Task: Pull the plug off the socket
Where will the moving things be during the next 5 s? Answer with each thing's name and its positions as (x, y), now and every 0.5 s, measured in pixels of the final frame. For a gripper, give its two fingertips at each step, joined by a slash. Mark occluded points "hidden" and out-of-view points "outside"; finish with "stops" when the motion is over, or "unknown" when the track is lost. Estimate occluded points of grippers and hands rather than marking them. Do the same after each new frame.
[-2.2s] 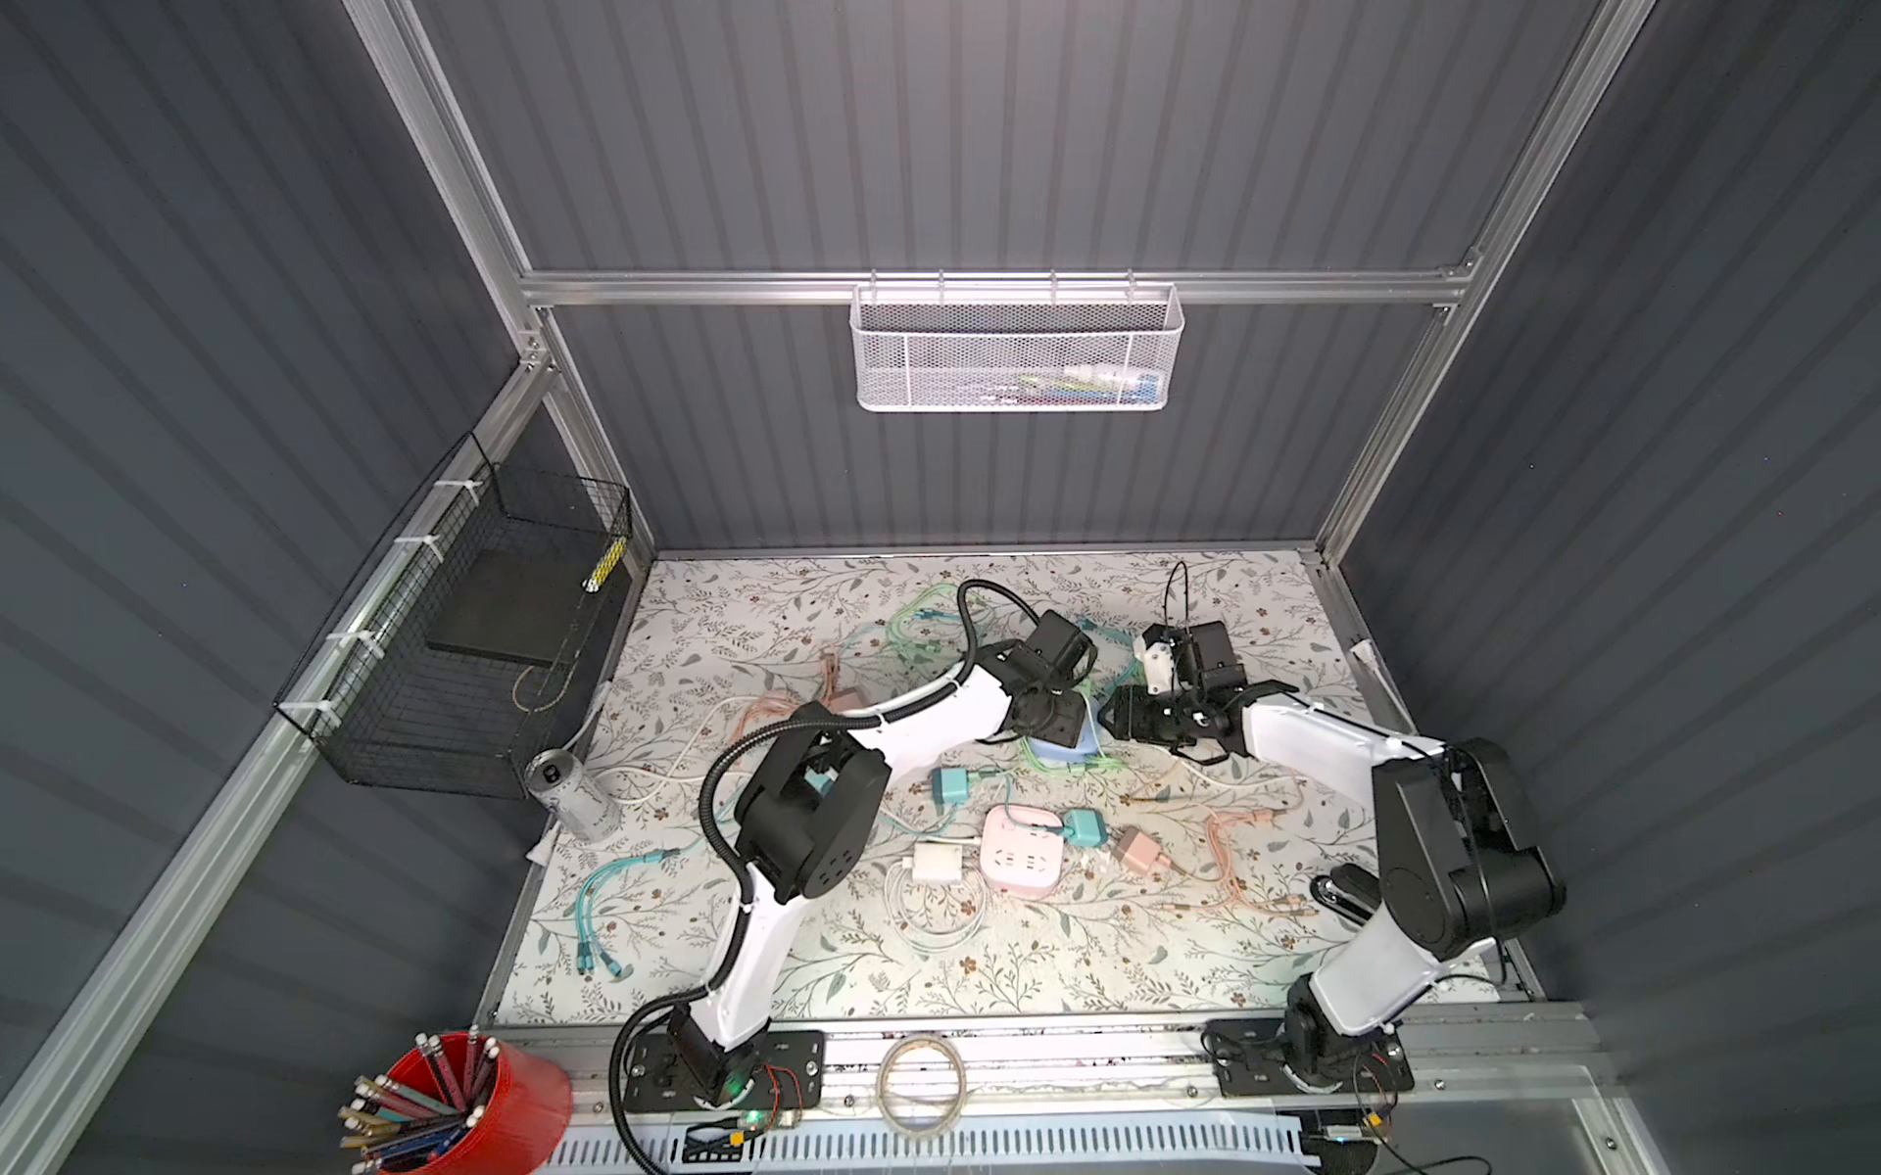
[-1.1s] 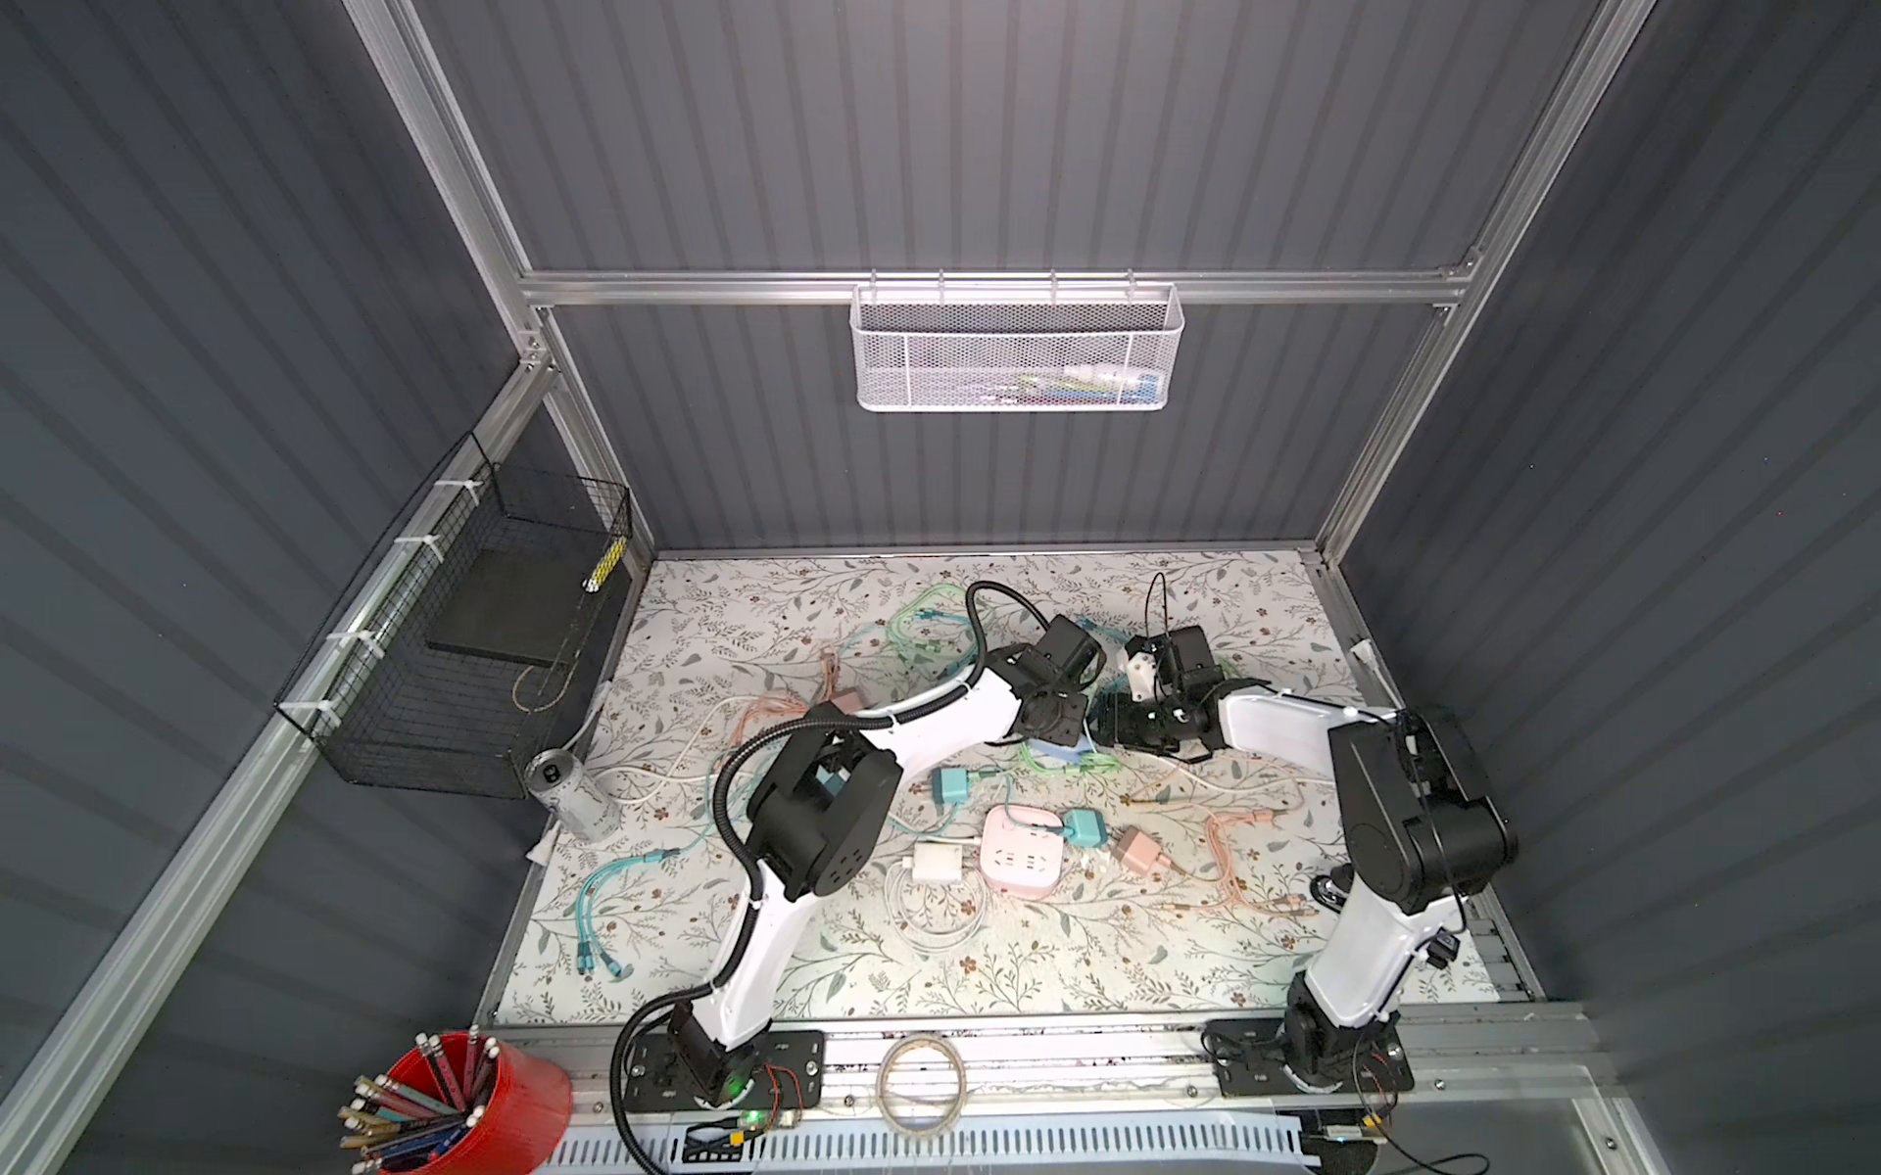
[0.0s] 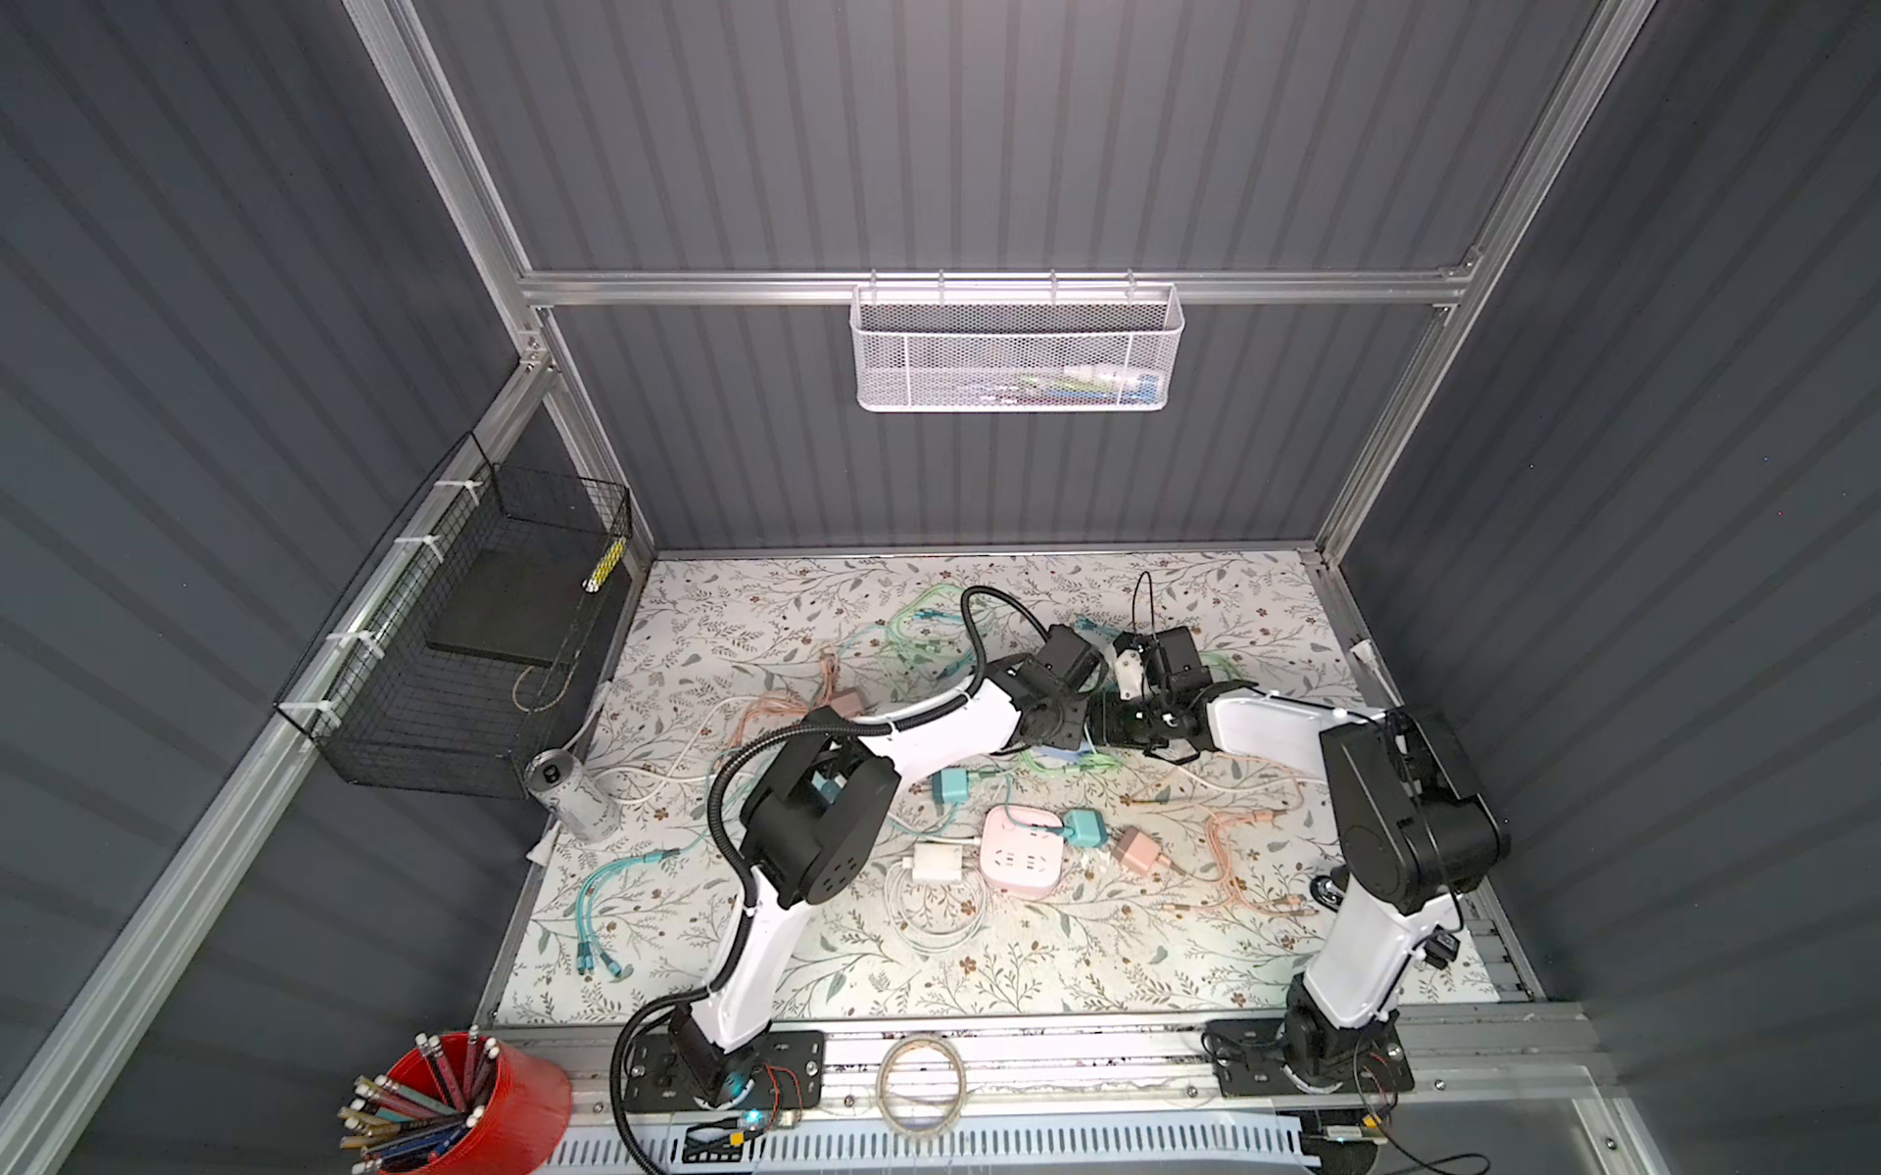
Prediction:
robot's left gripper: (1048, 720)/(1067, 724) (1049, 719)/(1067, 722) (1065, 691)/(1085, 694) (1038, 710)/(1057, 713) (981, 715)/(1000, 716) (974, 721)/(992, 720) (983, 725)/(999, 721) (993, 697)/(1008, 694) (989, 713)/(1003, 709) (971, 720)/(1005, 710) (932, 717)/(977, 708)

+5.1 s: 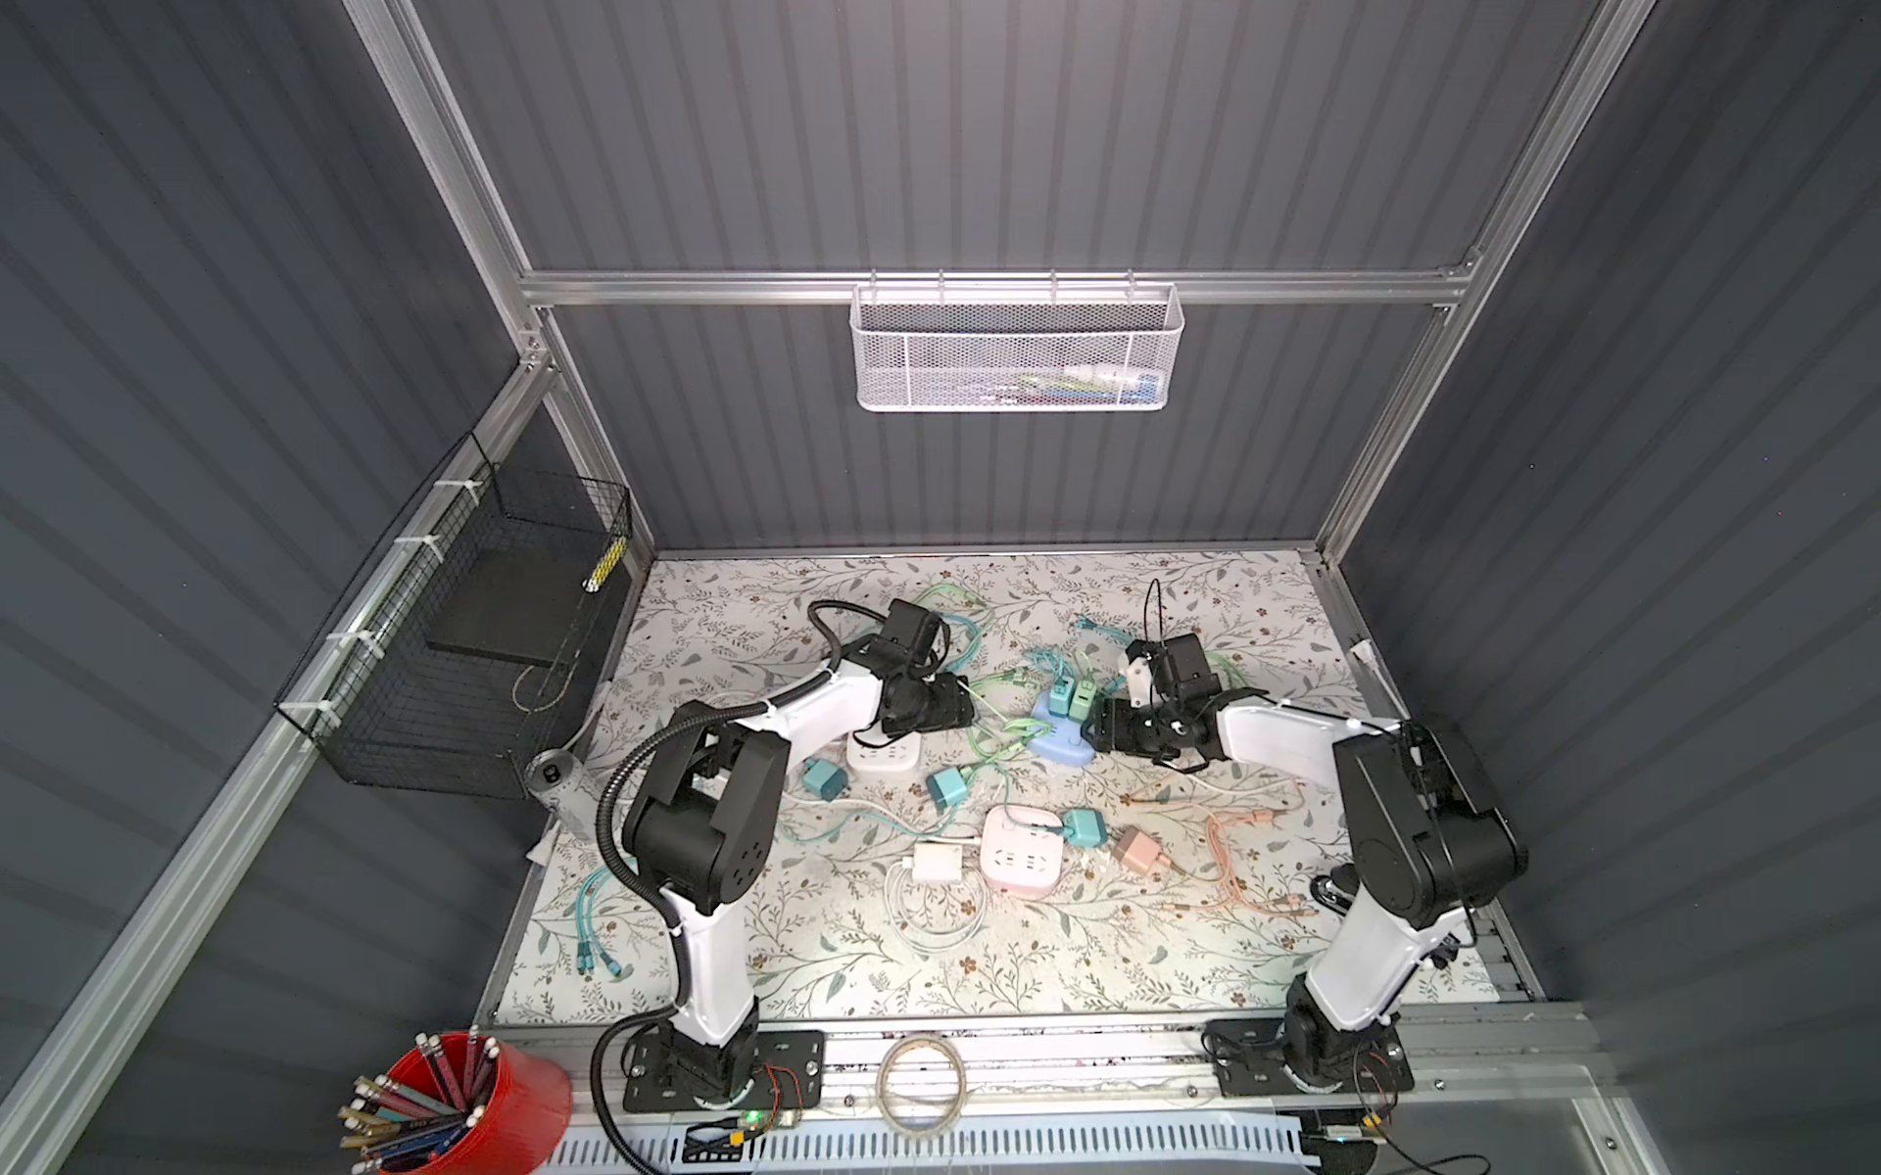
robot's left gripper: (923, 720)/(970, 712) (938, 710)/(975, 706) (960, 707)/(994, 706) (967, 708)/(998, 710) (969, 709)/(999, 711) (968, 715)/(999, 718) (960, 718)/(997, 721) (925, 699)/(975, 705) (933, 631)/(986, 636) (979, 655)/(1024, 665) (1008, 672)/(1049, 684)
robot's right gripper: (1083, 732)/(1122, 738) (1087, 734)/(1124, 740) (1089, 740)/(1125, 741) (1053, 727)/(1085, 711) (1001, 719)/(1026, 702) (1000, 716)/(1009, 710) (1004, 711)/(1005, 710) (996, 711)/(999, 709) (990, 733)/(1008, 723) (1042, 719)/(1074, 705) (1088, 729)/(1122, 727)

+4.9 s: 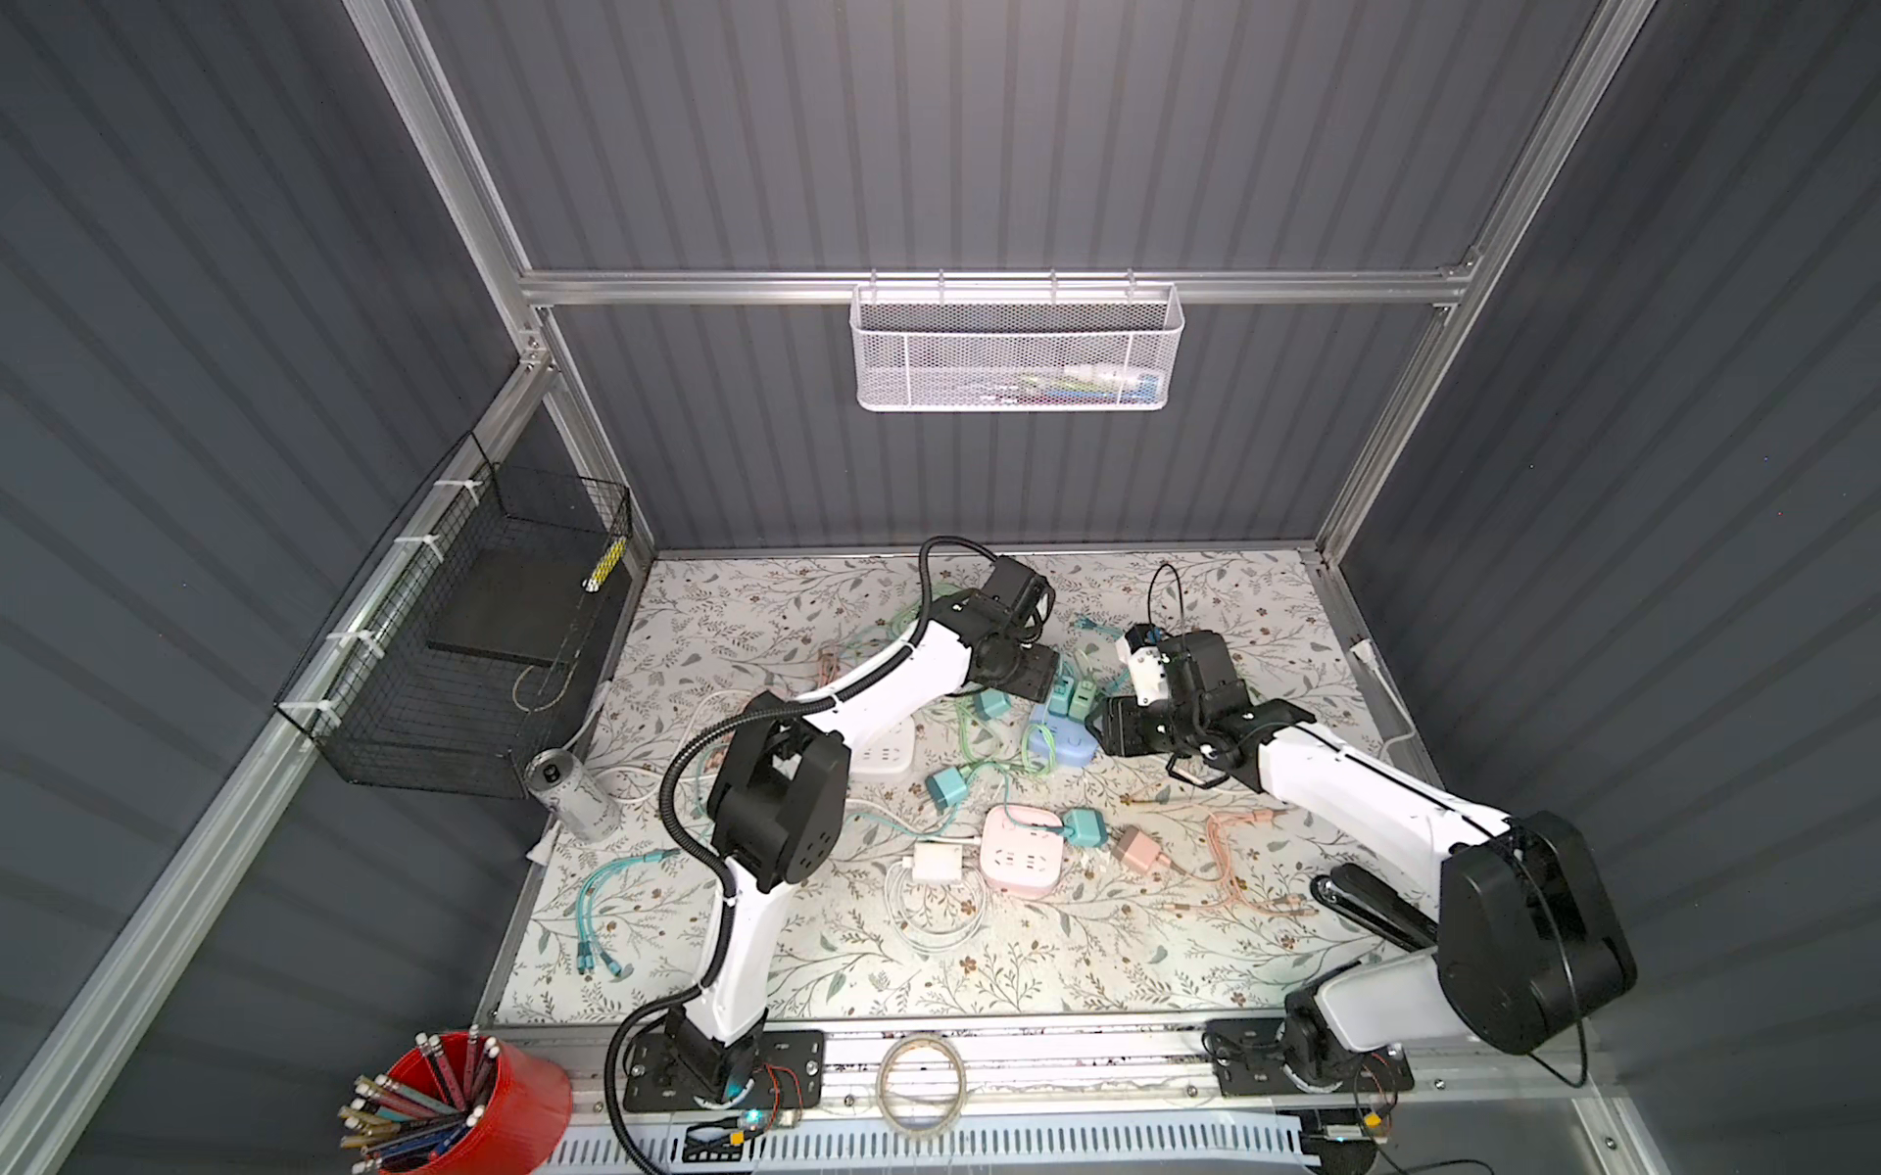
robot's left gripper: (1005, 669)/(1047, 681) (1009, 713)/(1049, 725) (1000, 713)/(1030, 721) (970, 709)/(998, 716) (972, 720)/(1009, 731) (981, 701)/(1030, 713) (985, 706)/(1037, 718) (997, 714)/(1038, 722) (1002, 722)/(1040, 729) stops
robot's right gripper: (1086, 724)/(1120, 721) (1085, 749)/(1123, 750) (1098, 745)/(1131, 749) (1092, 735)/(1131, 740) (1079, 722)/(1121, 720) (1089, 703)/(1133, 682) (1089, 739)/(1122, 706) (1078, 725)/(1106, 689) (1072, 725)/(1095, 690) stops

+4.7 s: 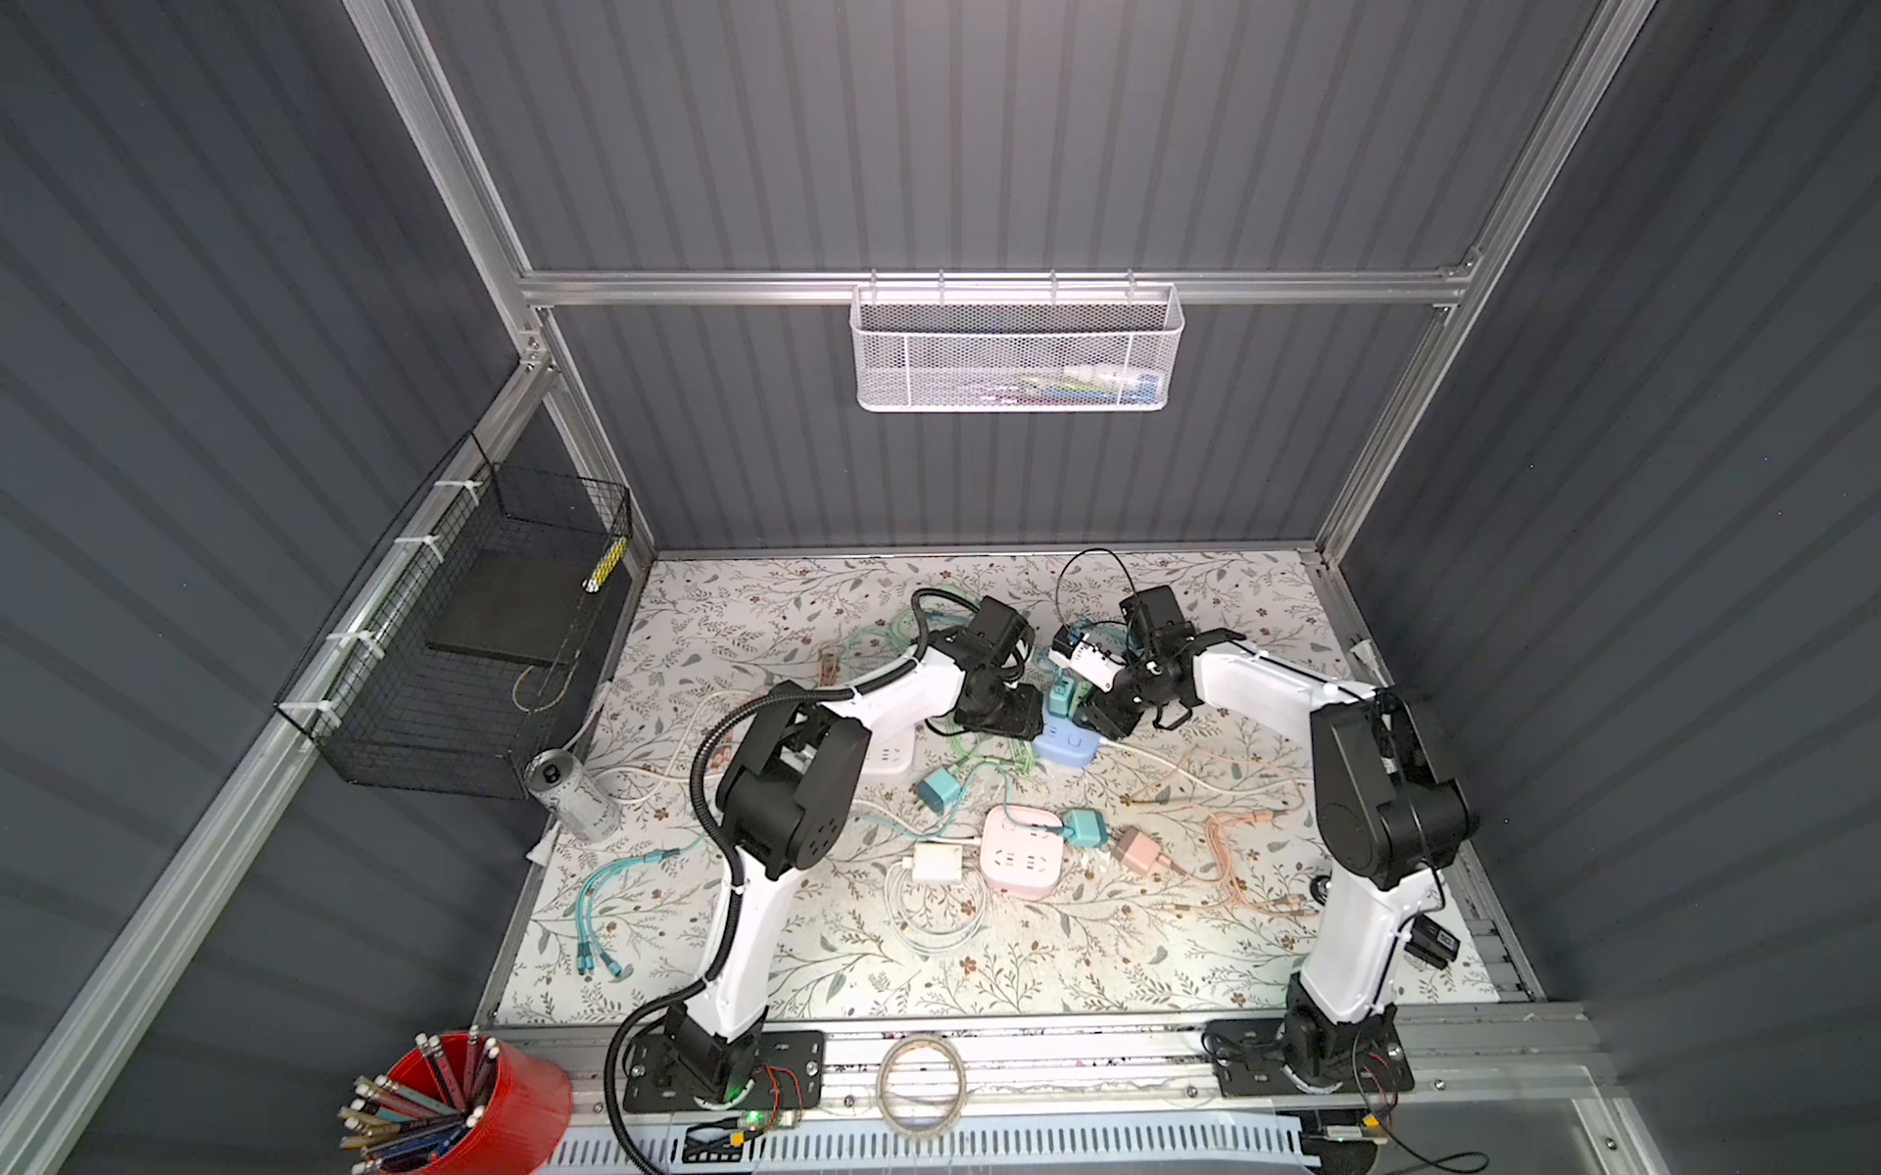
green plug: (1085, 702) (1085, 701) (1086, 699) (1090, 701) (1090, 702) (1100, 699) (1117, 696) (1136, 699) (1148, 713) stops
robot's right gripper: (1075, 723)/(1092, 697) (1075, 720)/(1090, 700) (1076, 717)/(1092, 698) (1079, 718)/(1095, 698) (1078, 720)/(1094, 700) (1079, 701)/(1096, 682) (1101, 706)/(1121, 689) (1127, 705)/(1151, 693) (1136, 719)/(1160, 709) (1135, 731)/(1164, 720) (1141, 728)/(1182, 714)

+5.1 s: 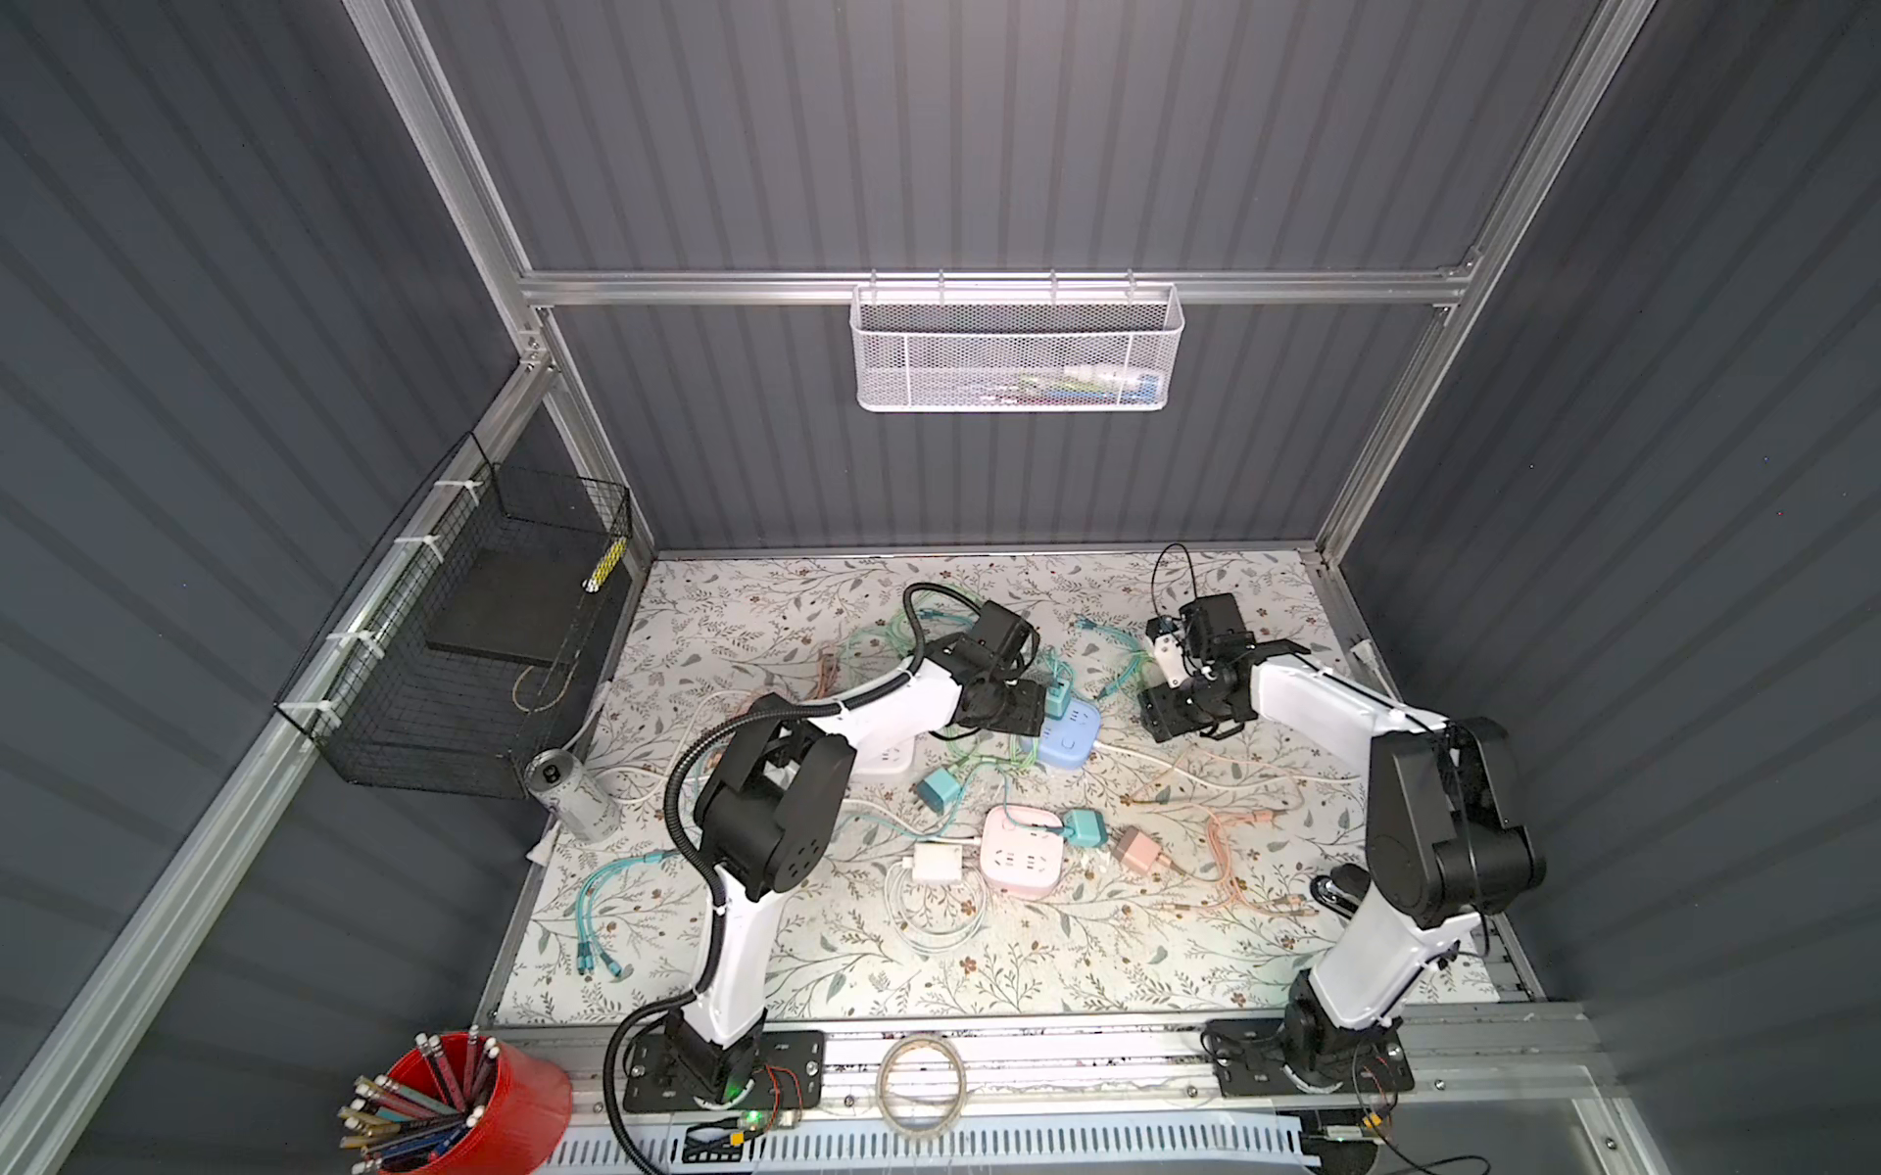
robot's right gripper: (1145, 723)/(1188, 708) (1135, 704)/(1181, 684) (1074, 717)/(1109, 685) (1048, 714)/(1080, 679) (1046, 727)/(1072, 694) (1045, 719)/(1065, 692) (1049, 719)/(1064, 698) (1053, 719)/(1069, 698) (1055, 717)/(1072, 696) (1045, 708)/(1063, 689) (1065, 703)/(1085, 687)

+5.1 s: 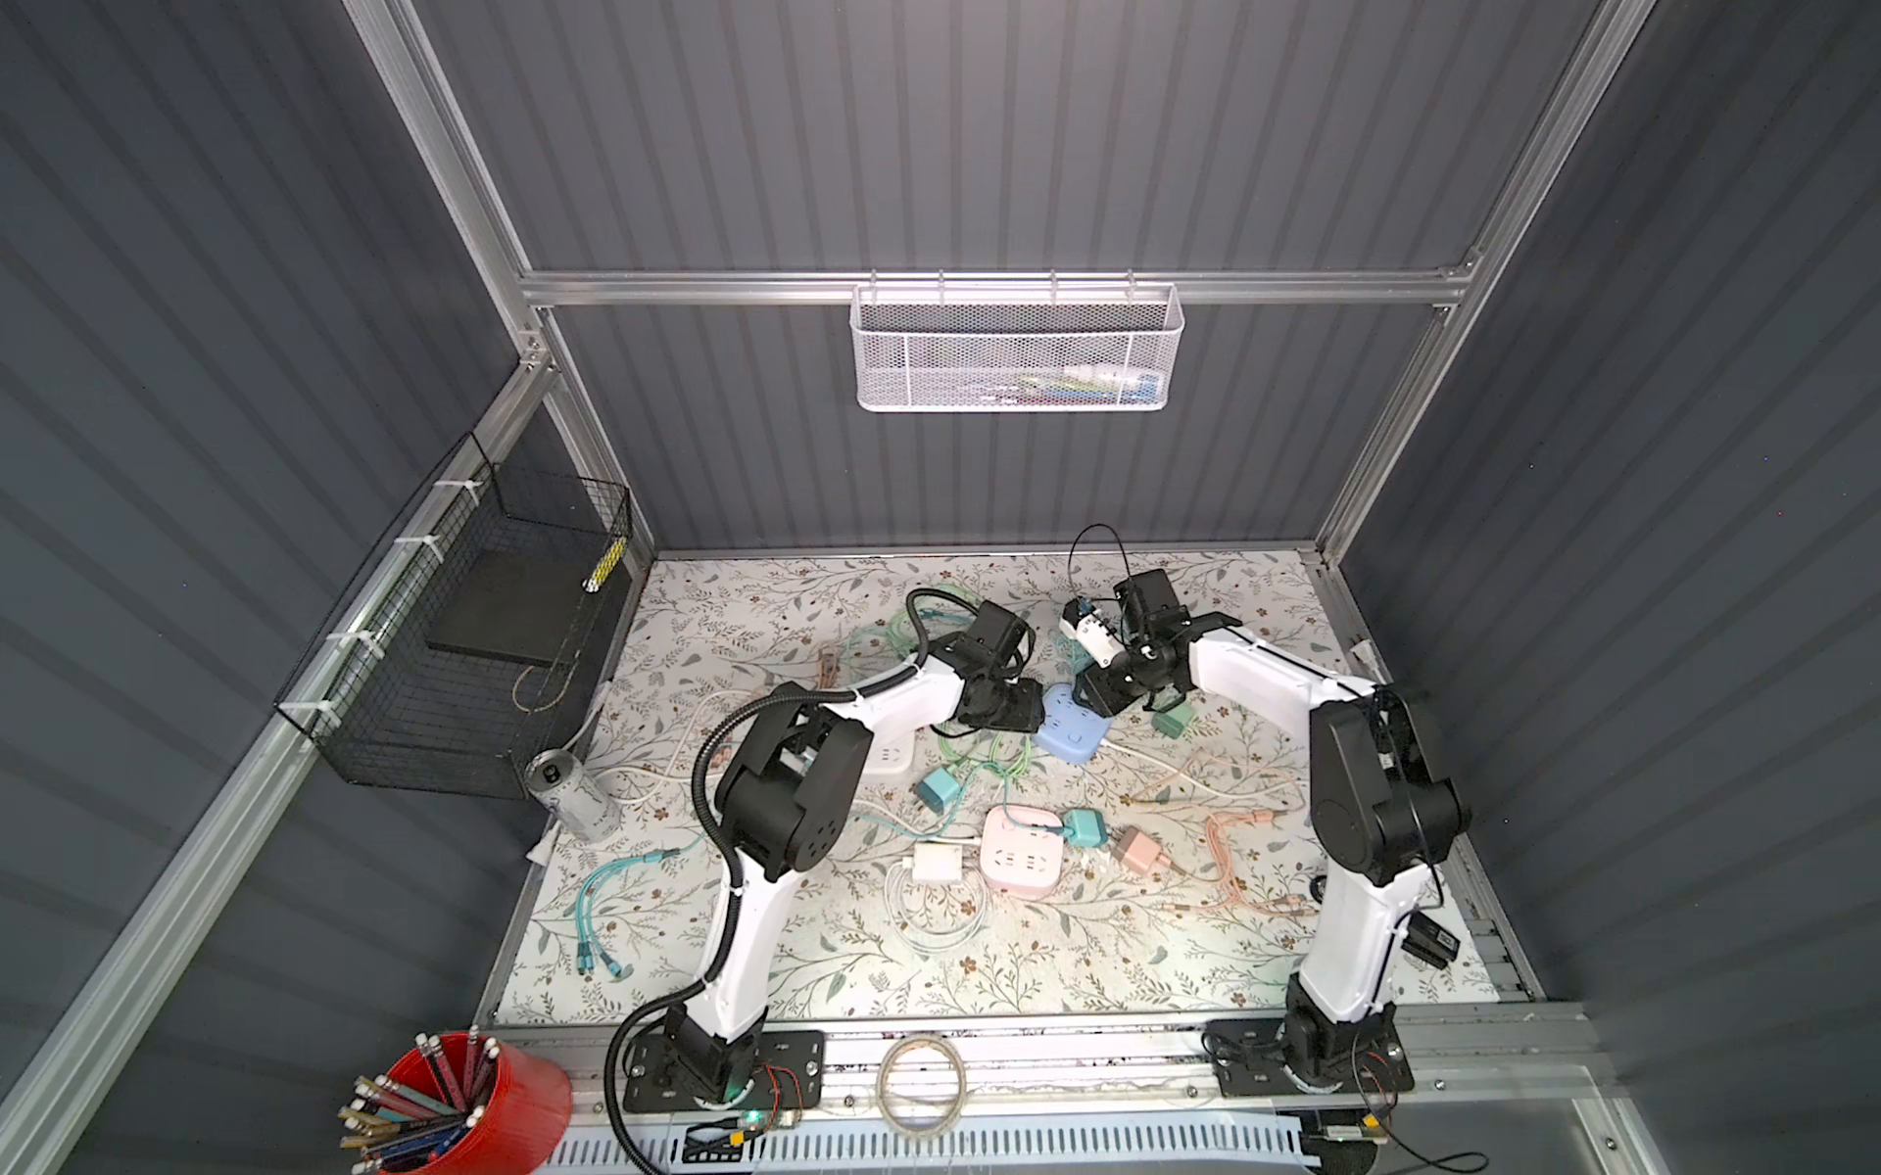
robot's left gripper: (1006, 718)/(1040, 720) (999, 718)/(1037, 721) (994, 719)/(1036, 722) (992, 720)/(1038, 724) (989, 721)/(1037, 725) (972, 712)/(1036, 720) (952, 705)/(1018, 716) (854, 688)/(928, 698) (721, 719)/(794, 714) (726, 720)/(795, 716) (735, 710)/(803, 708)
robot's right gripper: (1076, 699)/(1097, 684) (1099, 697)/(1122, 687) (1112, 692)/(1136, 686) (1113, 697)/(1138, 692) (1115, 691)/(1154, 683) (1151, 679)/(1218, 665) (1217, 711)/(1292, 711) (1224, 696)/(1295, 702) stops

